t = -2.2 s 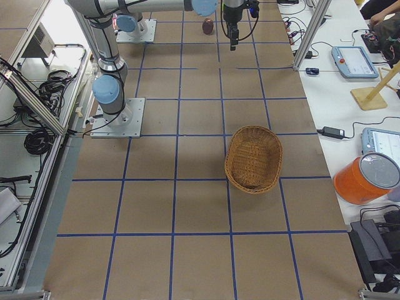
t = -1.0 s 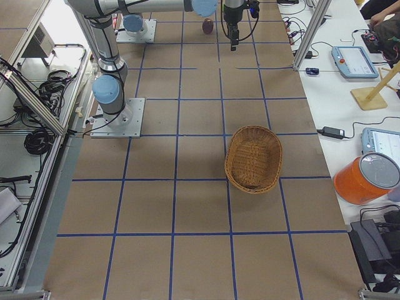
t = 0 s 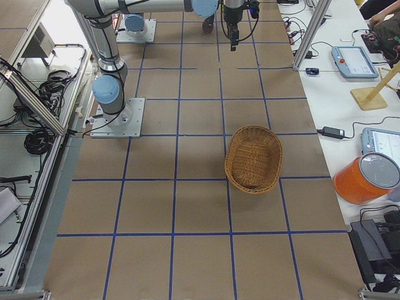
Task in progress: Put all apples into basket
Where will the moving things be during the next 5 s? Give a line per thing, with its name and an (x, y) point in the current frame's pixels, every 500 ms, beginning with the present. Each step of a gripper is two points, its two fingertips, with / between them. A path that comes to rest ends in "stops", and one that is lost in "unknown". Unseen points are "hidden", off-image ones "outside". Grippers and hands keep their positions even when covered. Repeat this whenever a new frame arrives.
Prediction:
dark red apple: (208, 26) (209, 27) (211, 27) (213, 37) (216, 55) (217, 60) (217, 62) stops
robot's left gripper: (209, 21)/(210, 28) (208, 22)/(208, 28) (210, 19)/(211, 25) (214, 36)/(218, 42) (216, 54)/(218, 59) (217, 54)/(221, 61) (219, 34)/(223, 40) (213, 5)/(215, 12) outside outside outside/(202, 4)
robot's right gripper: (230, 38)/(233, 50) (230, 38)/(233, 51) (230, 38)/(233, 51) (230, 38)/(233, 51) (230, 38)/(233, 51) (230, 38)/(233, 51) (228, 38)/(231, 51) (222, 39)/(225, 51) (220, 44)/(223, 55) (220, 53)/(222, 63) (217, 60)/(218, 70)

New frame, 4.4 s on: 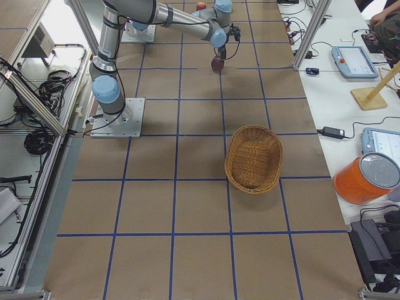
dark red apple: (217, 64) (220, 63) (228, 65) (246, 81) (252, 117) (258, 152) (261, 171) stops
red-yellow apple: (201, 9) (201, 9) (201, 9) (201, 8) (203, 7) (205, 6) (206, 5) hidden hidden hidden (220, 66)
robot's left gripper: outside outside/(202, 3) outside/(203, 7) (204, 5)/(203, 11) (203, 7)/(201, 13) (203, 5)/(203, 11) (210, 7)/(212, 13) (215, 26)/(220, 32) (216, 51)/(221, 56) (215, 55)/(221, 61) (212, 31)/(218, 38)
robot's right gripper: (220, 52)/(222, 62) (217, 60)/(219, 69) (225, 57)/(227, 66) (247, 79)/(250, 91) (254, 137)/(260, 149) (255, 155)/(263, 170) (257, 128)/(267, 144) (256, 92)/(264, 106) (252, 80)/(258, 94) (250, 80)/(256, 94) (245, 73)/(251, 87)

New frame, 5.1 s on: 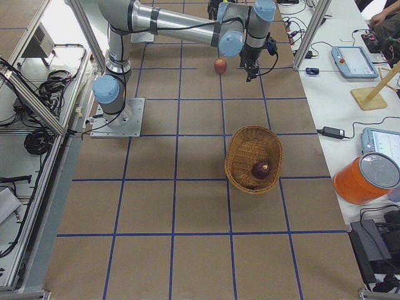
red-yellow apple: (220, 66) (220, 66) (220, 66) (220, 66) (224, 65) (236, 75) (249, 113) (246, 143) (244, 167) (247, 175) (244, 174)
green apple: hidden hidden hidden hidden (227, 6) (226, 6) (223, 7) (221, 21) (218, 38) (214, 58) hidden
robot's left gripper: (211, 23)/(216, 30) outside/(211, 4) outside outside/(227, 2) (230, 0)/(229, 8) (228, 5)/(227, 12) (226, 2)/(226, 8) (224, 10)/(227, 15) (216, 39)/(221, 46) (214, 58)/(219, 65) (216, 47)/(221, 55)
robot's right gripper: (242, 67)/(248, 81) (228, 50)/(231, 61) (222, 54)/(224, 64) (217, 60)/(219, 70) (222, 60)/(224, 68) (236, 66)/(237, 75) (248, 110)/(251, 122) (243, 147)/(247, 161) (243, 139)/(250, 156) (246, 115)/(254, 130) (244, 100)/(250, 115)

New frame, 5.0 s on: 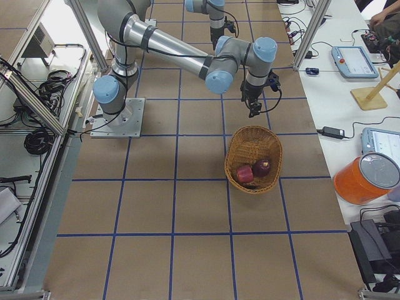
green apple: hidden (215, 63) (215, 63) (215, 63) (217, 63) (221, 62) (234, 86) (250, 119) (261, 141) (267, 152) (268, 154)
robot's left gripper: (216, 49)/(221, 56) (210, 5)/(213, 14) outside outside outside stops
robot's right gripper: (244, 101)/(251, 116) (236, 74)/(240, 88) (226, 51)/(227, 63) (220, 52)/(220, 62) (215, 58)/(215, 68) (221, 58)/(221, 67) (238, 71)/(240, 82) (254, 114)/(259, 127) (256, 133)/(262, 147) (253, 116)/(260, 132) (231, 56)/(236, 70)

